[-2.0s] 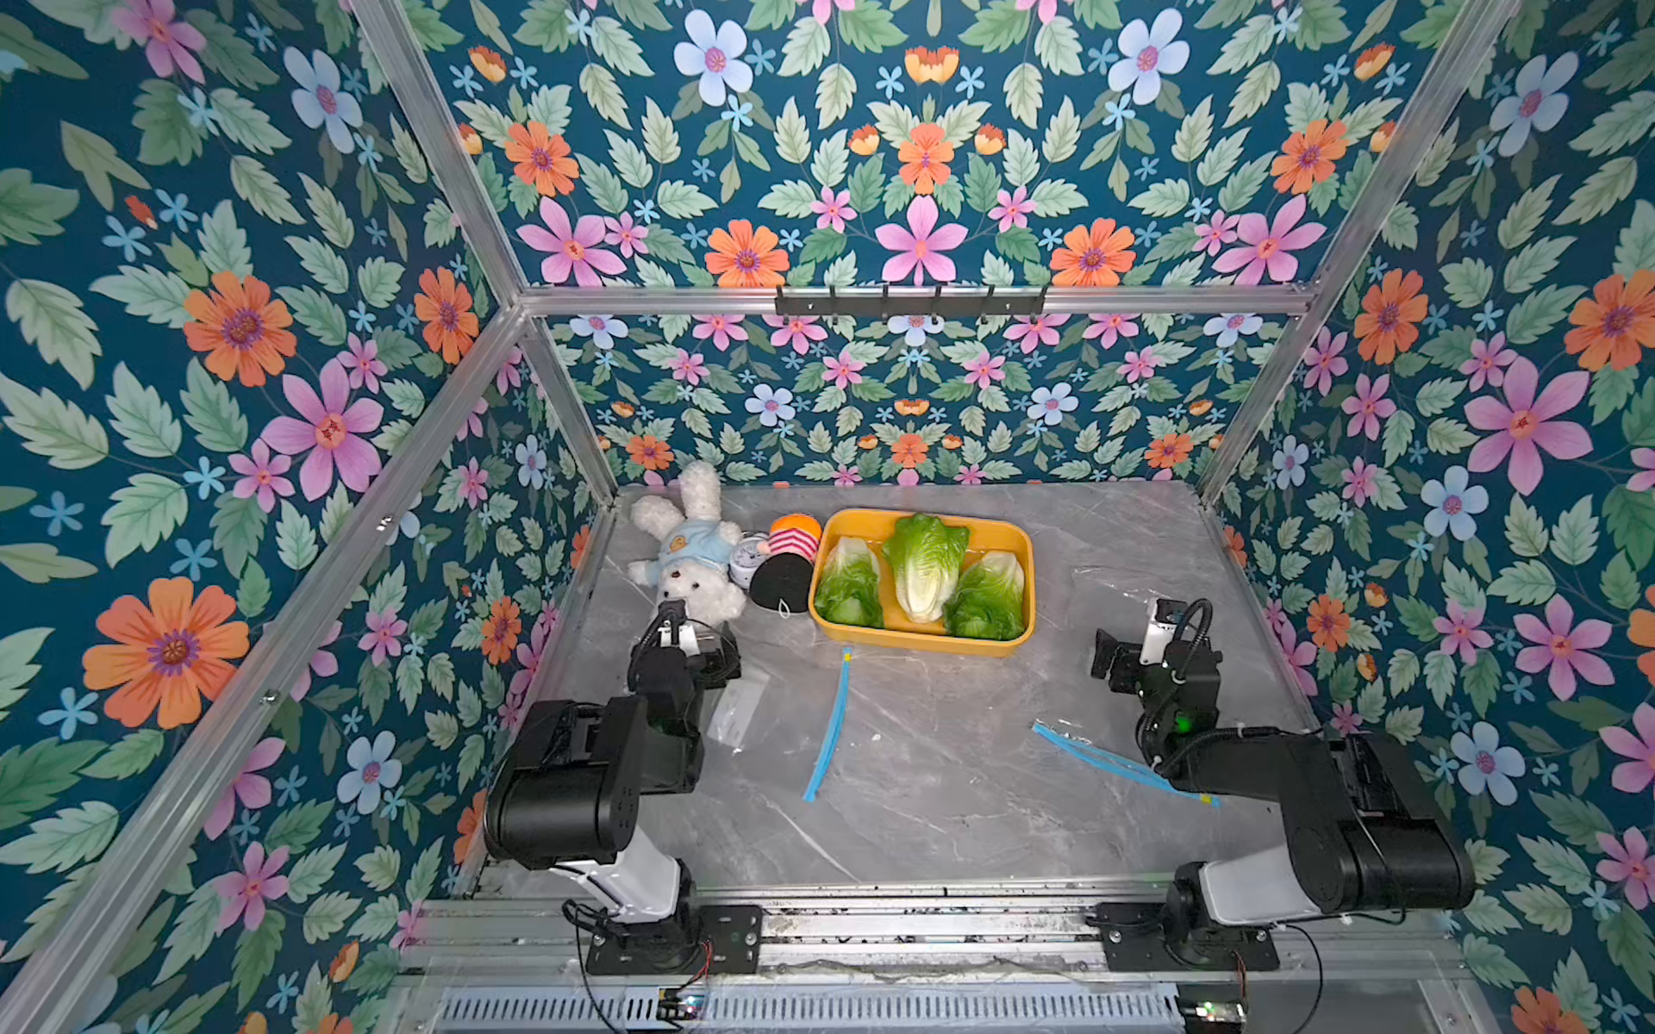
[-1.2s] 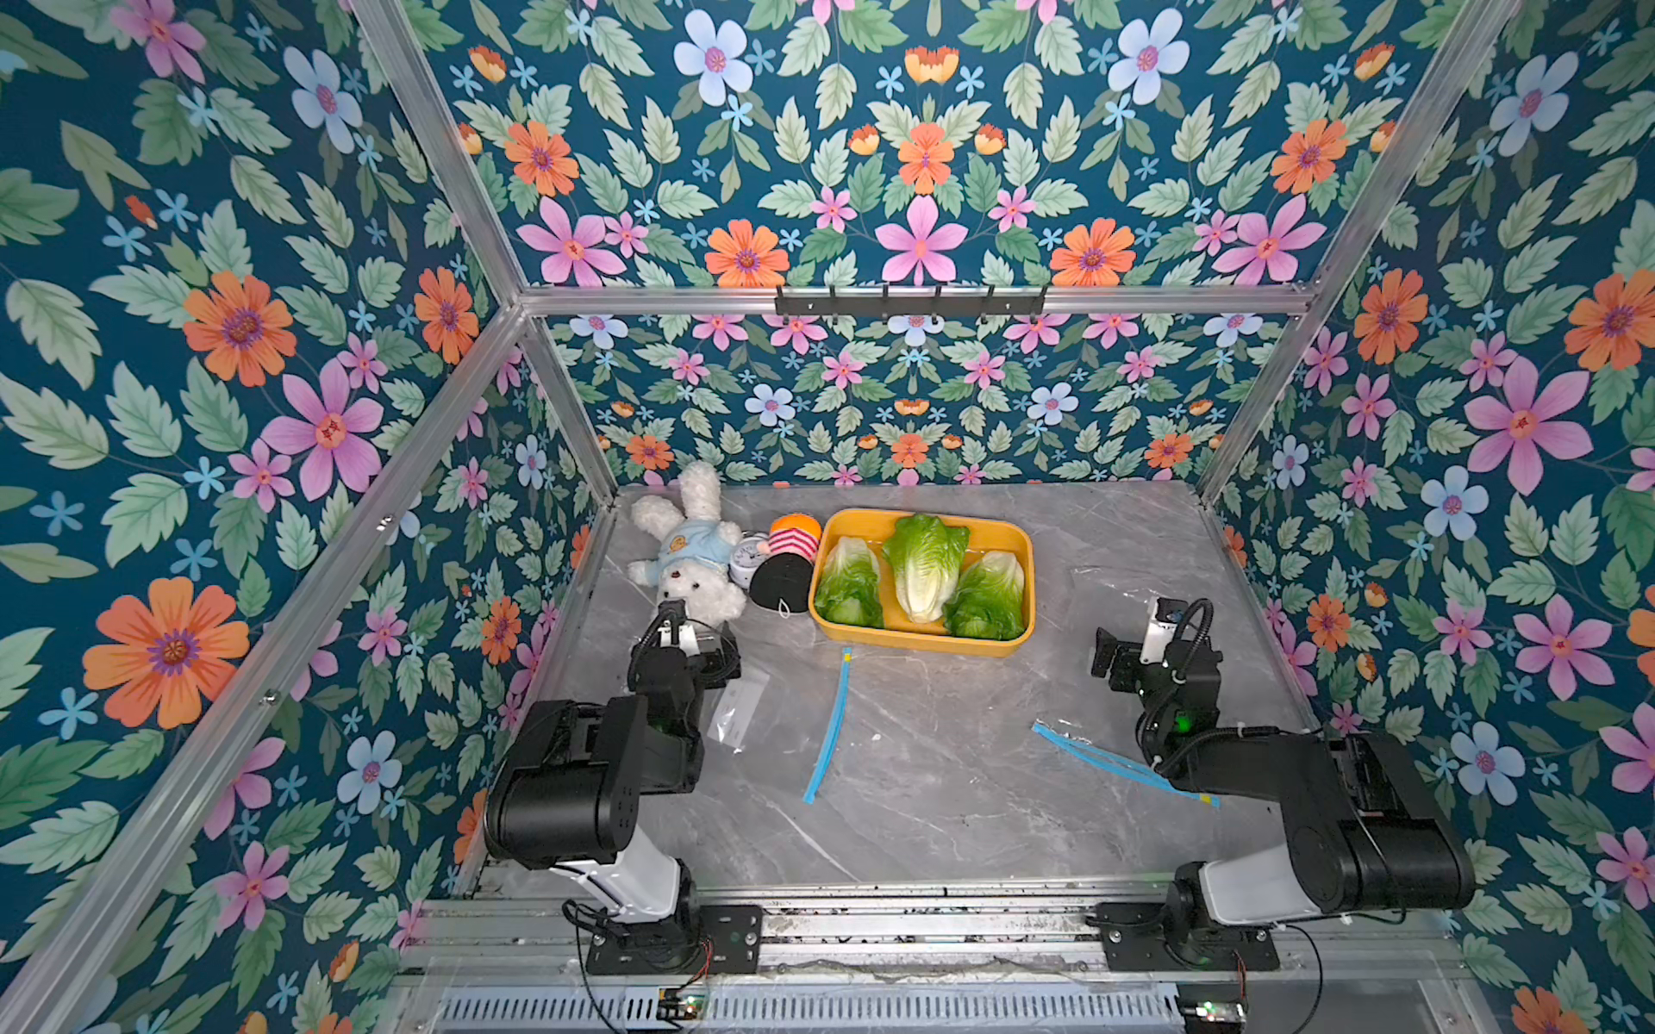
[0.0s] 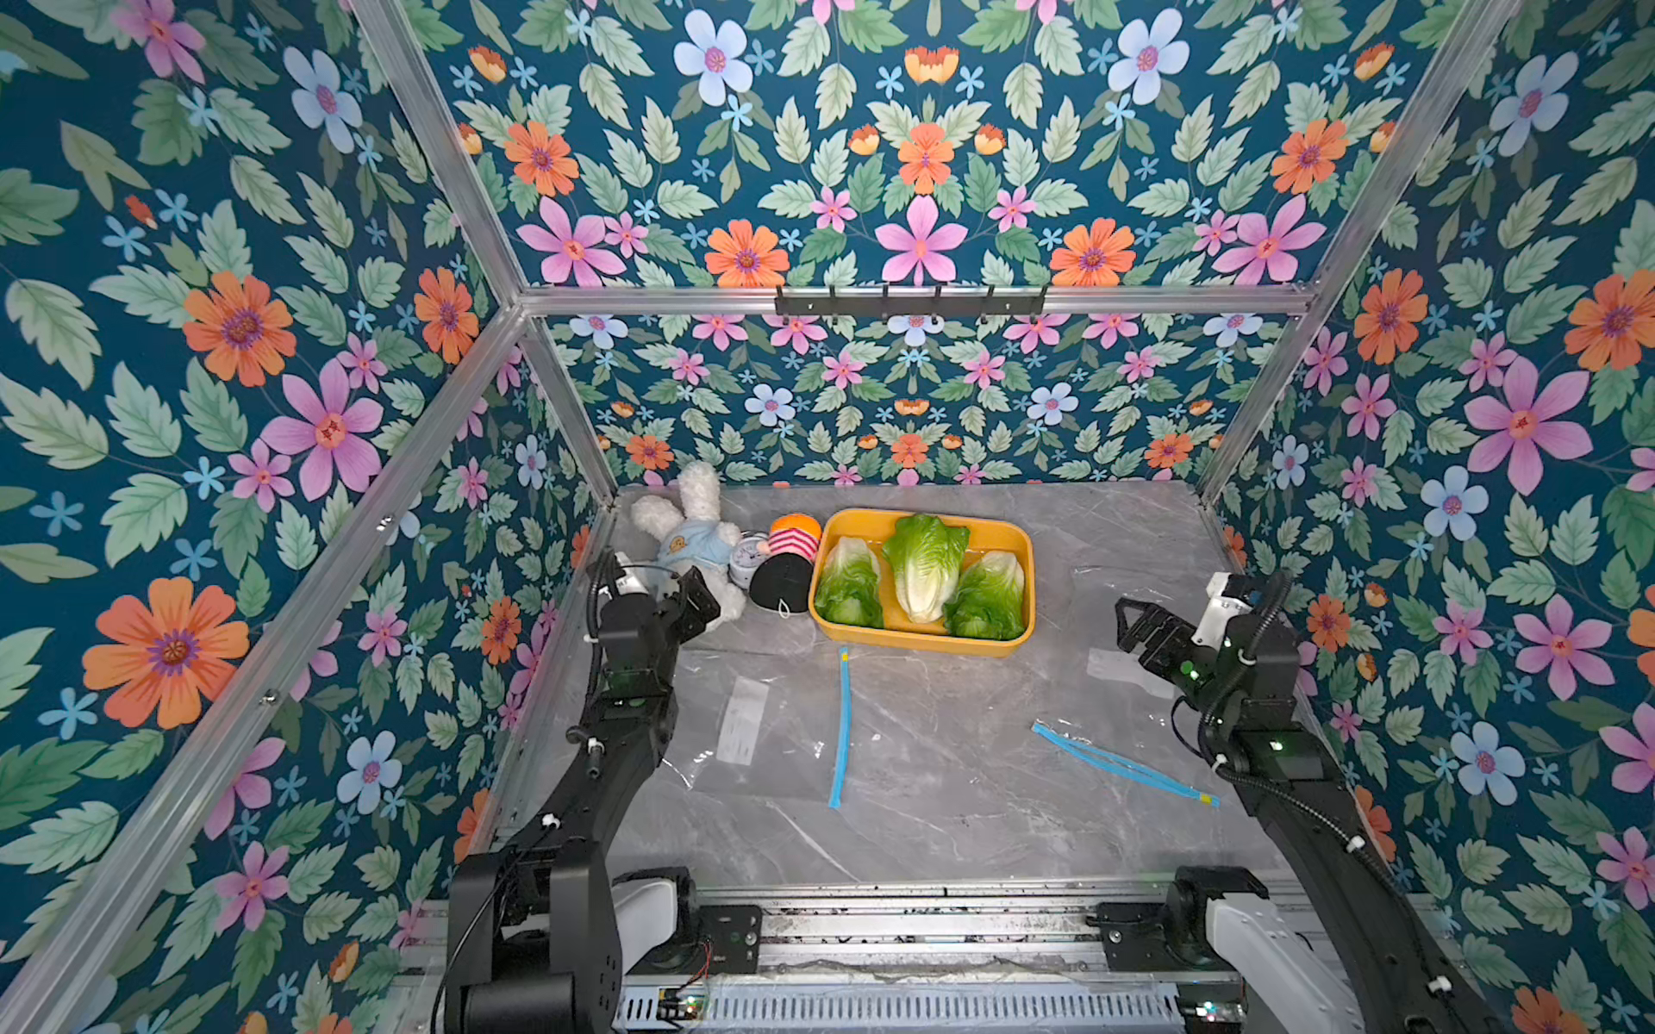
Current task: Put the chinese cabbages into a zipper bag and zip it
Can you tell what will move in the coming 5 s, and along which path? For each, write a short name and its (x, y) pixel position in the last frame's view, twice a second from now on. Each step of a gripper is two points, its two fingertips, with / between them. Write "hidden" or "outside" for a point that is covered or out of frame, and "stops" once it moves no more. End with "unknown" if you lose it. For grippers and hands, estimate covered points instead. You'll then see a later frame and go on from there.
clear zipper bag with blue seal: (765, 724) (765, 724) (765, 724) (764, 722) (756, 719) (745, 716) (734, 713) (747, 707) (771, 705) (797, 703) (803, 696)
robot's left gripper: (641, 602)/(697, 572) (747, 620)/(813, 614) (820, 687)/(872, 717) (814, 699)/(851, 722) (810, 699)/(842, 717) (801, 709)/(832, 727) (794, 714)/(807, 721) (808, 698)/(809, 698) (848, 685)/(849, 685) (859, 677)/(860, 678) (858, 665)/(881, 669)
robot's right gripper: (1119, 603)/(1169, 631) (1024, 662)/(1066, 688) (1003, 683)/(1042, 712) (998, 682)/(1036, 711) (995, 679)/(1032, 708) (995, 679)/(1032, 709) (995, 679)/(1031, 709) (976, 682)/(1013, 710) (888, 684)/(915, 703) (869, 688)/(872, 691) (874, 672)/(876, 673)

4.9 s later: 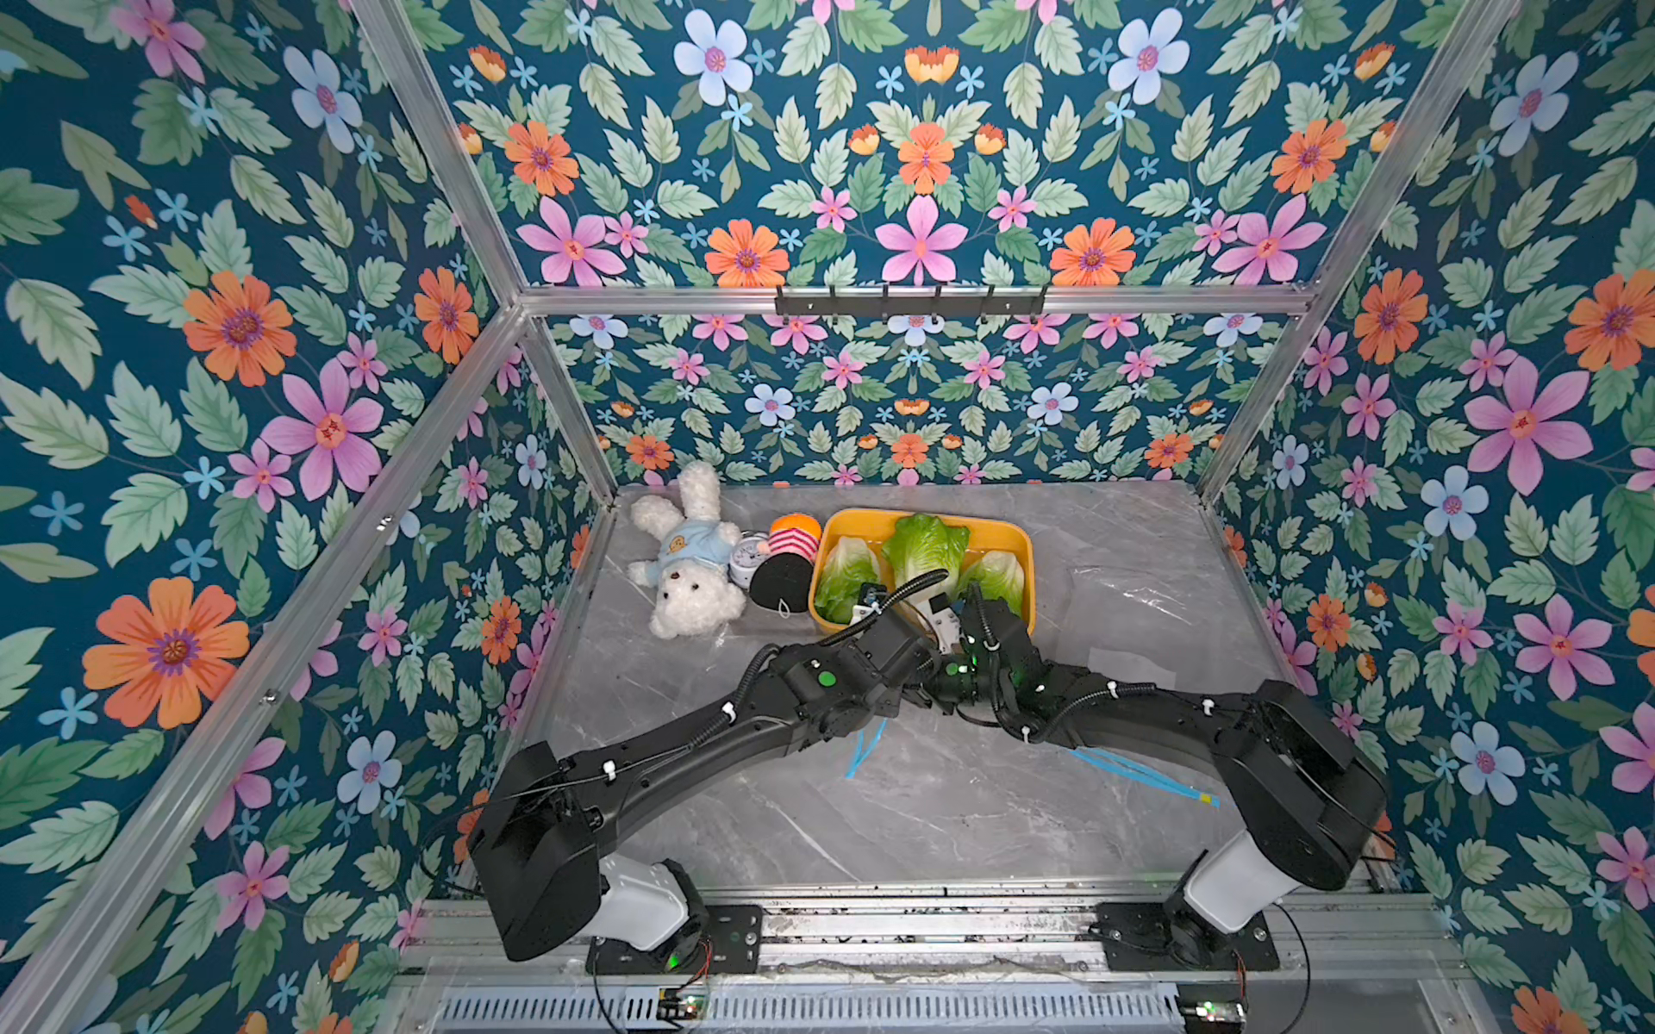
clear zipper bag with blue seal: (802, 698) (807, 690) (804, 677) (799, 668) (793, 662) (790, 662) (788, 658) (786, 650) stops
robot's left gripper: (858, 670)/(876, 673) (853, 653)/(856, 653) (830, 618)/(832, 619) (836, 611)/(838, 612) (812, 606)/(813, 607) (794, 611)/(795, 612) (808, 610)/(810, 610) (813, 589)/(814, 589) (796, 594)/(797, 594) (771, 592)/(772, 592) (770, 589)/(772, 589)
robot's right gripper: (871, 676)/(871, 677) (888, 669)/(889, 670) (898, 673)/(902, 674) (872, 676)/(898, 684) (868, 687)/(898, 693) (859, 683)/(892, 688) (871, 648)/(907, 655) (870, 662)/(906, 671) (861, 644)/(896, 652) (886, 602)/(914, 626) (846, 567)/(866, 600)

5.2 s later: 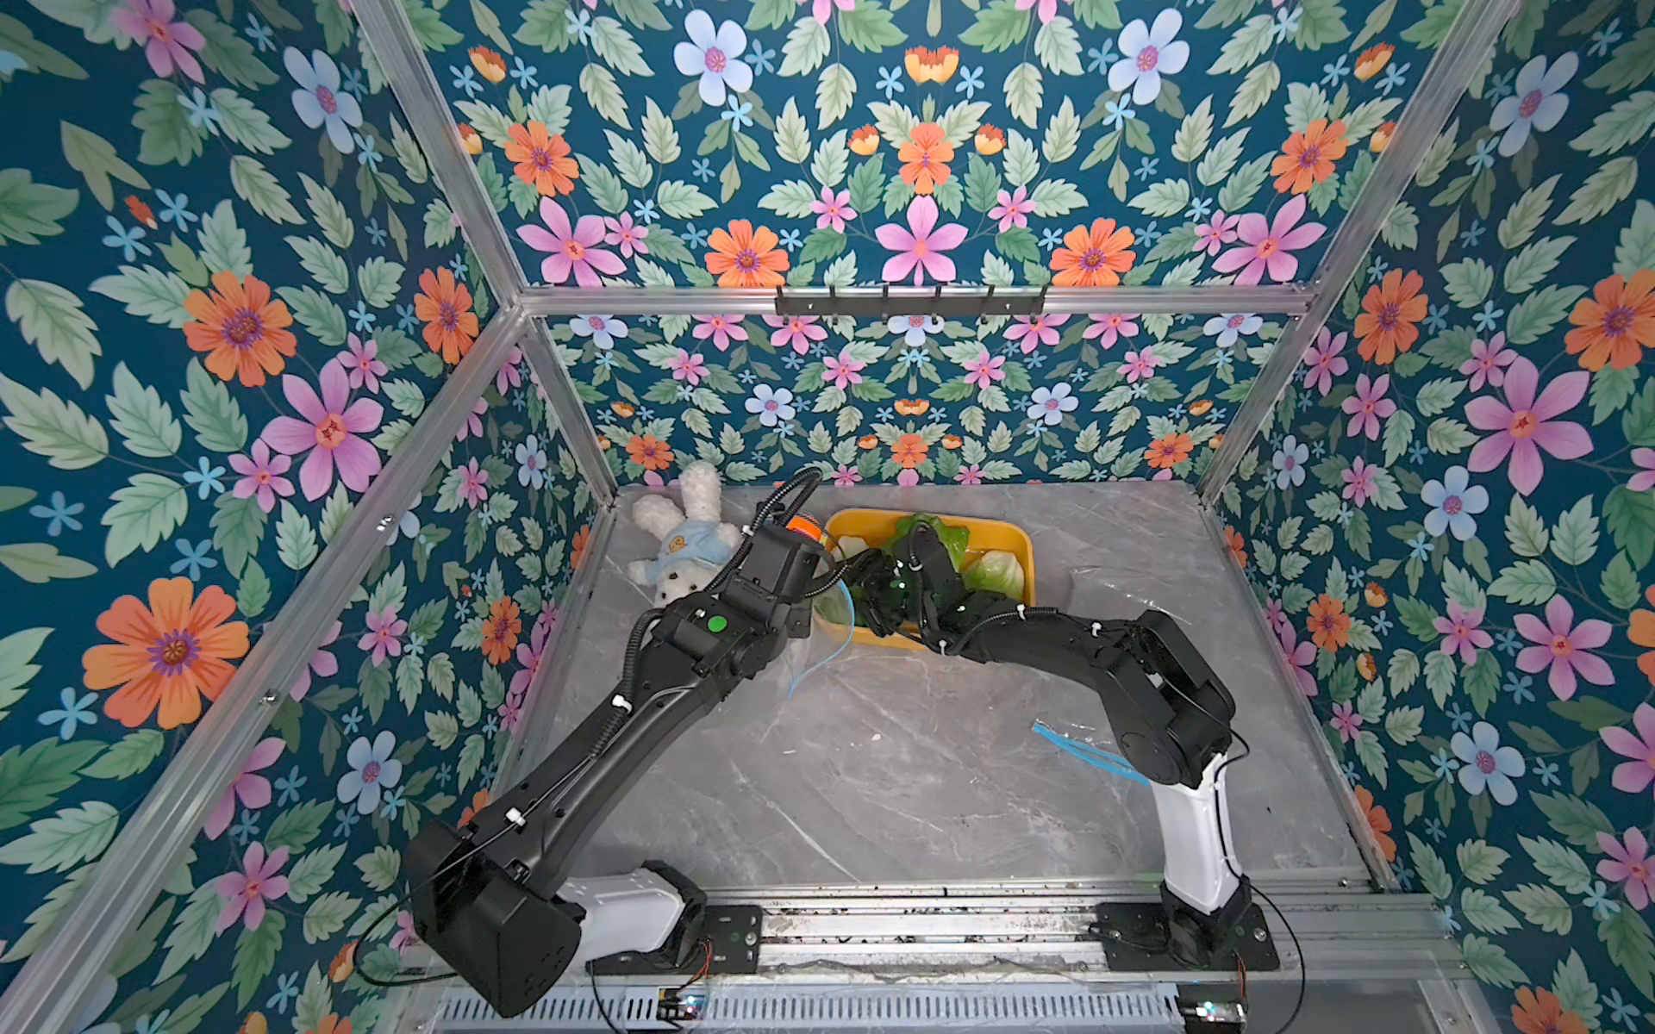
clear zipper bag with blue seal: (773, 646) (769, 648) (765, 649) (765, 649) (766, 649) (778, 649) (794, 651) (794, 648) (800, 641) (814, 627) (825, 619)
chinese cabbage: (848, 584) (853, 584) (854, 583) (857, 581) (876, 576) (934, 572) (930, 609) (907, 624) (905, 622) (902, 612) (887, 621)
robot's left gripper: (772, 590)/(774, 590) (768, 595)/(770, 595) (764, 596)/(765, 596) (765, 596)/(766, 596) (766, 597)/(767, 597) (793, 597)/(794, 597) (823, 597)/(824, 597) (823, 588)/(825, 588) (839, 585)/(840, 586) (860, 588)/(861, 588) (868, 578)/(870, 578)
robot's right gripper: (835, 566)/(854, 600) (839, 578)/(858, 613) (830, 575)/(848, 607) (849, 576)/(856, 588) (863, 568)/(864, 570) (935, 582)/(937, 583) (938, 628)/(940, 628) (925, 639)/(926, 639) (915, 634)/(917, 634) (913, 609)/(915, 610) (881, 618)/(883, 619)

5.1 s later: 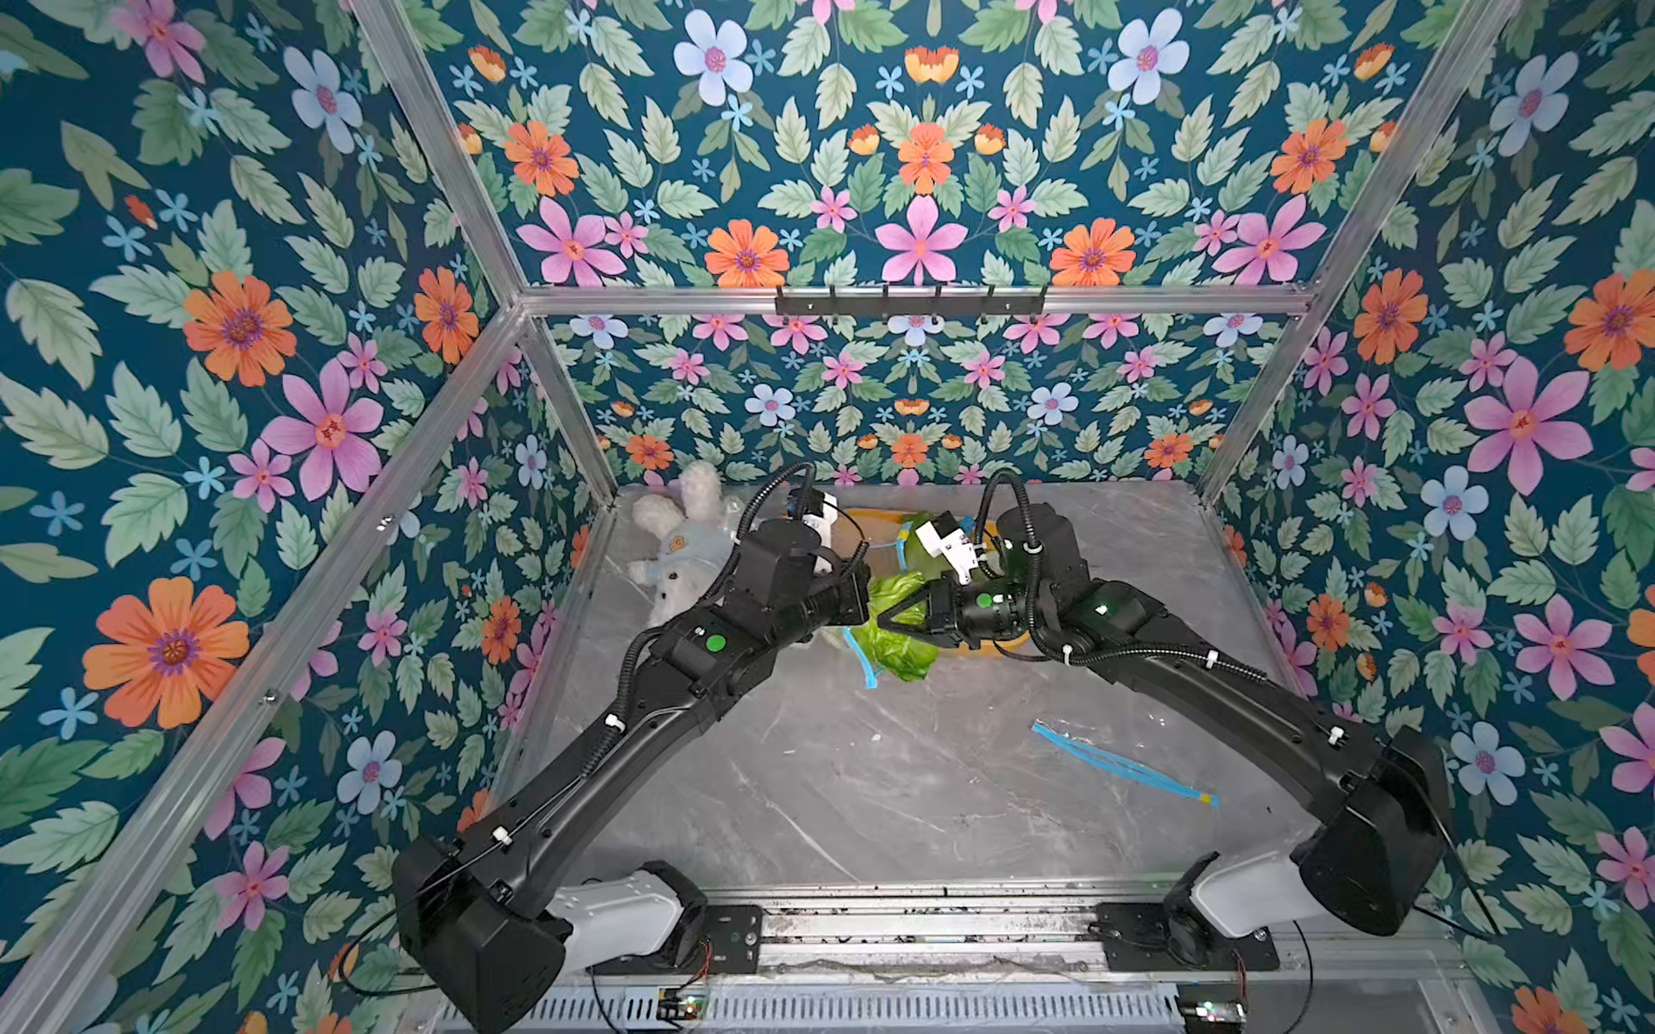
clear zipper bag with blue seal: (827, 618) (845, 618) (863, 624) (855, 621) (840, 615) (819, 622) (800, 637) (783, 667) (793, 670) stops
chinese cabbage: (884, 623) (883, 625) (878, 635) (865, 635) (851, 631) (828, 639) (798, 658) (758, 693) (763, 695) stops
robot's left gripper: (869, 572)/(870, 572) (885, 580)/(886, 580) (881, 567)/(882, 567) (869, 562)/(870, 562) (846, 536)/(847, 535) (797, 560)/(798, 560) (751, 539)/(753, 538) (800, 593)/(801, 593) (823, 594)/(825, 594) (851, 605)/(852, 605) (839, 603)/(841, 603)
robot's right gripper: (879, 621)/(880, 622) (886, 606)/(888, 607) (874, 598)/(881, 602) (923, 607)/(945, 613) (889, 634)/(890, 634) (852, 592)/(853, 592) (800, 617)/(800, 617) (842, 655)/(845, 655) (892, 622)/(911, 628) (946, 608)/(975, 638) (932, 596)/(958, 631)

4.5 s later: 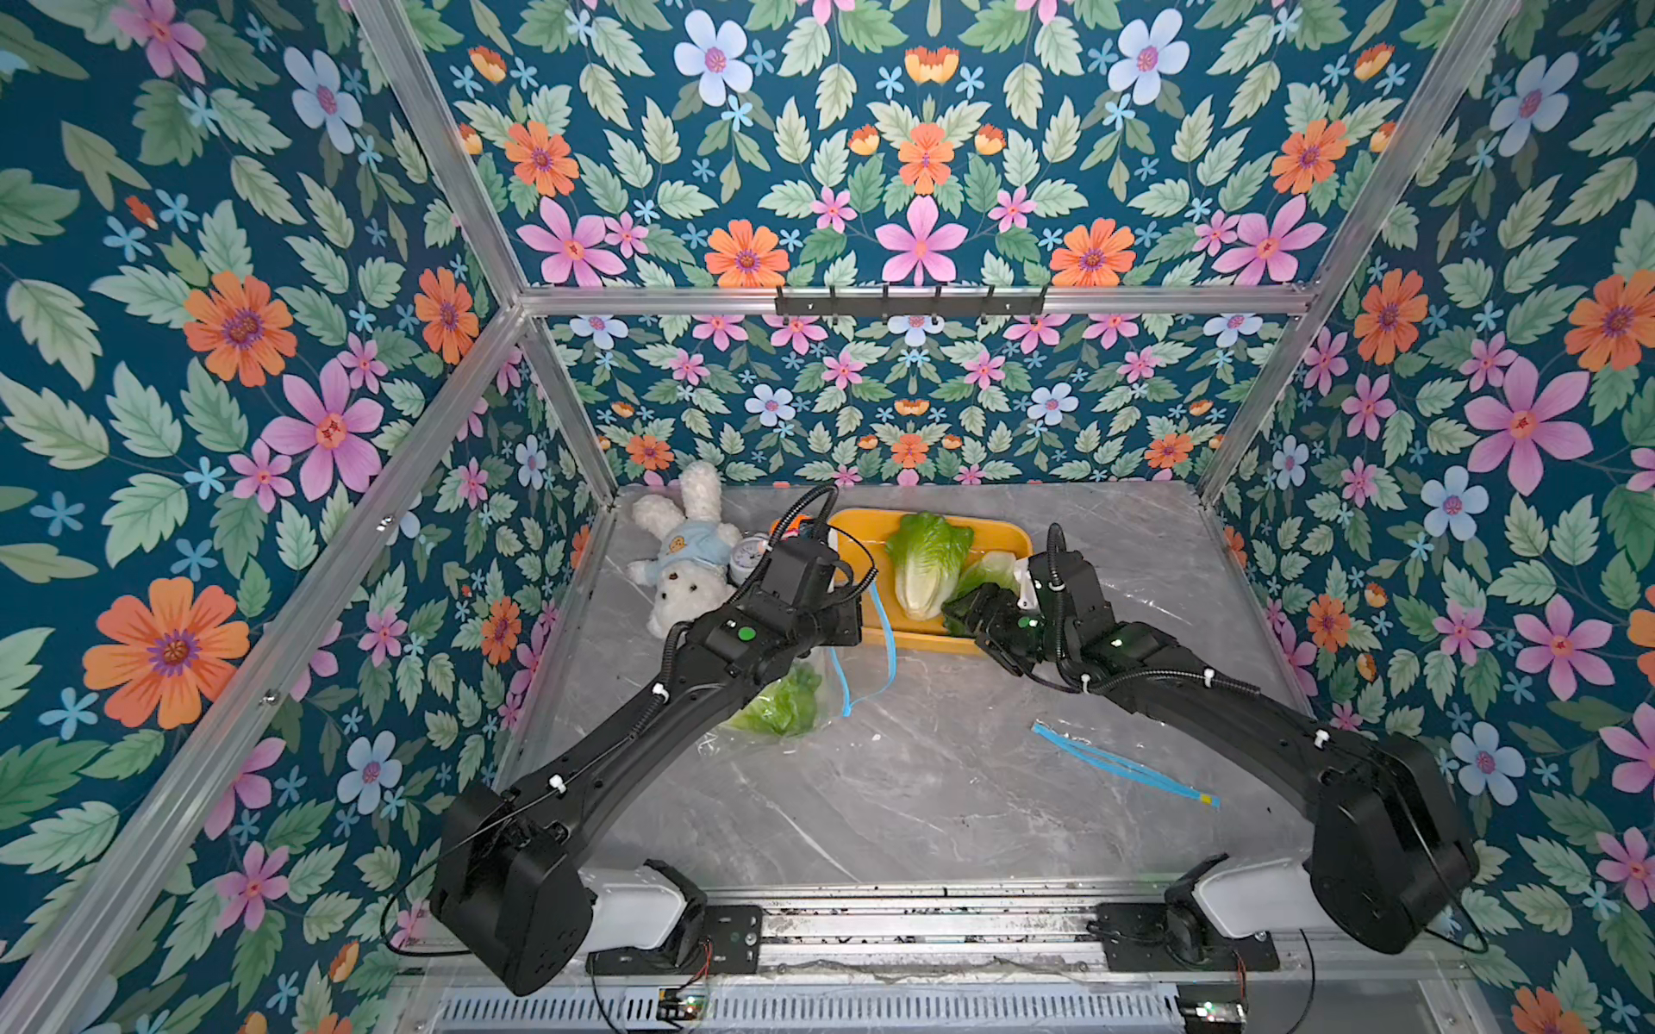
clear zipper bag with blue seal: (804, 670) (803, 670) (803, 668) (806, 663) (809, 662) (814, 663) (821, 666) (827, 664) (837, 660) (857, 655) (869, 652)
chinese cabbage: (773, 698) (772, 698) (771, 695) (776, 688) (781, 685) (784, 687) (790, 690) (798, 686) (814, 682) (838, 682) (852, 681)
chinese cabbage: (988, 597) (983, 597) (980, 597) (984, 594) (993, 587) (988, 588) (975, 589) (948, 620) stops
robot's left gripper: (851, 605)/(852, 605) (839, 603)/(841, 603) (838, 602)/(839, 602) (839, 587)/(841, 587) (838, 587)/(839, 586) (838, 587)/(839, 587) (868, 600)/(869, 600) (873, 591)/(874, 591) (891, 595)/(892, 595) (905, 592)/(906, 593) (912, 591)/(913, 591)
robot's right gripper: (946, 608)/(975, 638) (932, 596)/(958, 631) (952, 589)/(975, 626) (971, 569)/(988, 599) (985, 576)/(989, 582) (998, 544)/(1000, 545) (997, 575)/(998, 575) (953, 630)/(954, 630) (943, 618)/(943, 619) (929, 617)/(931, 617) (924, 599)/(925, 600)

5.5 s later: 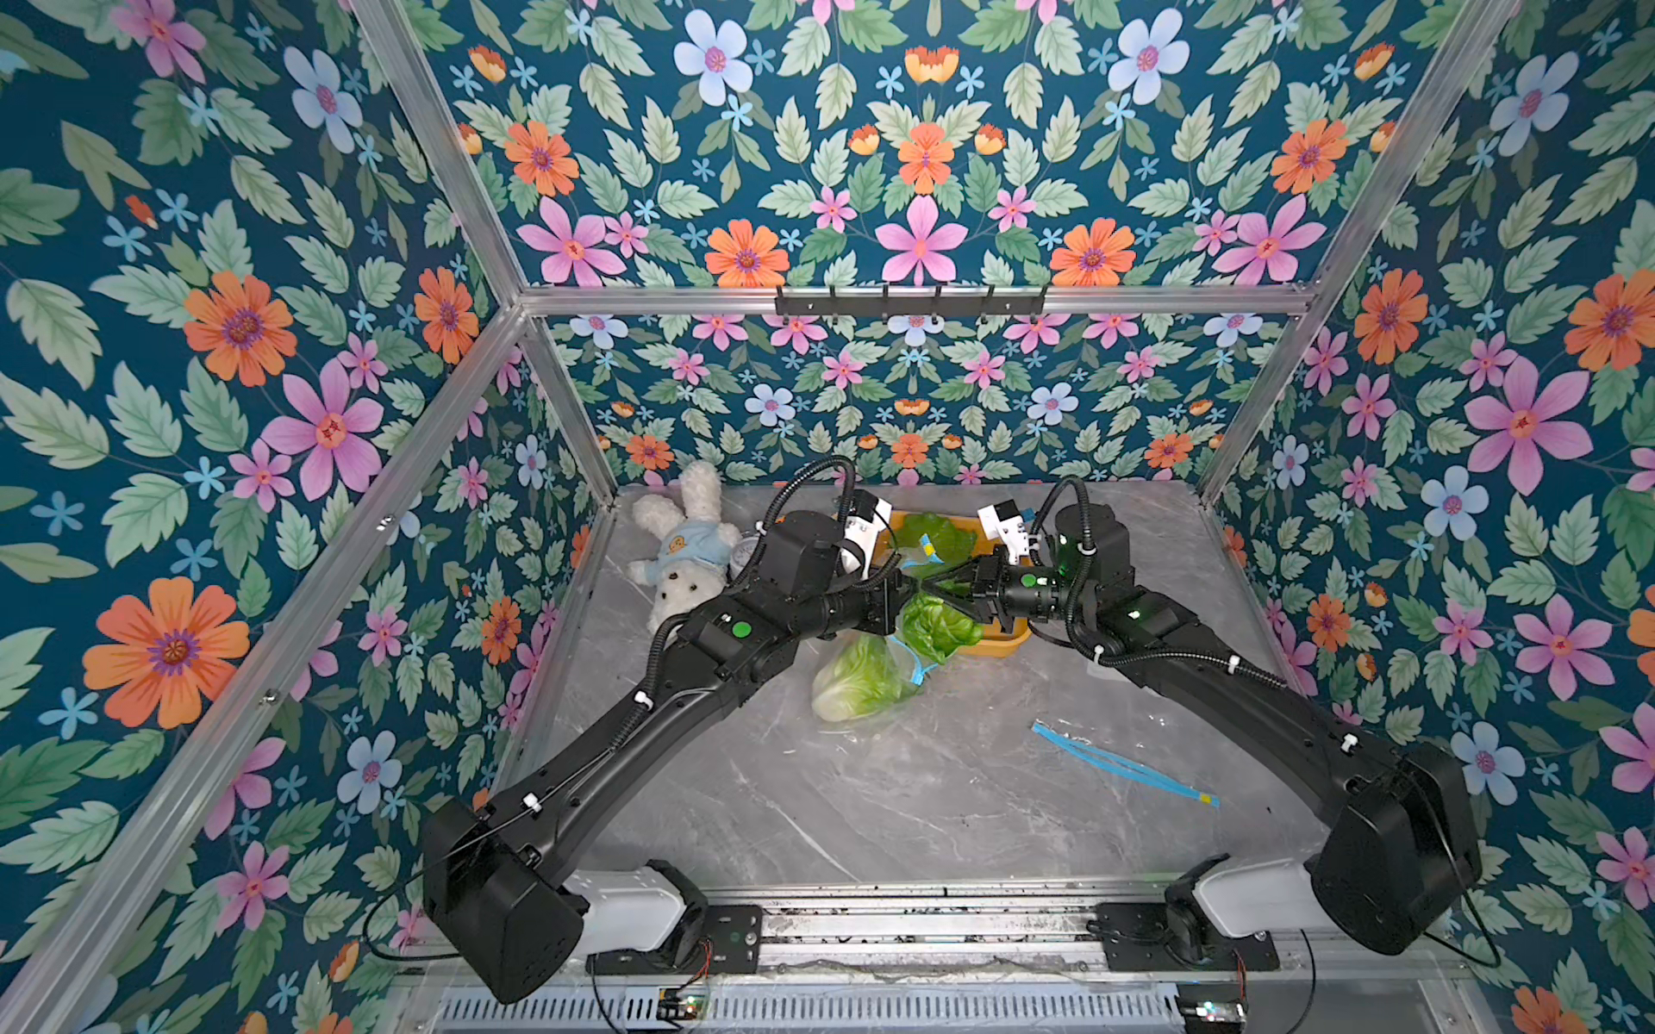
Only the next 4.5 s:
clear zipper bag with blue seal: (879, 649) (882, 653) (878, 652) (874, 650) (870, 648) (877, 642) (906, 620) (870, 613) stops
chinese cabbage: (864, 680) (864, 686) (862, 683) (859, 680) (855, 676) (869, 670) (915, 660) (867, 655) stops
chinese cabbage: (936, 620) (927, 616) (926, 609) (922, 602) (917, 597) (913, 587) (898, 562) (875, 580) (869, 598) (864, 615)
robot's left gripper: (919, 587)/(920, 587) (907, 578)/(908, 578) (893, 571)/(894, 571) (894, 570)/(895, 570) (894, 570)/(895, 570) (893, 569)/(894, 569) (851, 525)/(852, 525) (835, 560)/(841, 559) (831, 545)/(836, 544) (818, 548)/(820, 547)
robot's right gripper: (922, 584)/(923, 585) (921, 578)/(932, 592) (975, 609)/(995, 620) (946, 634)/(962, 646) (934, 621)/(951, 634) (946, 614)/(947, 614) (928, 576)/(928, 576) (916, 601)/(917, 601) (911, 602)/(912, 602) (908, 627)/(910, 627)

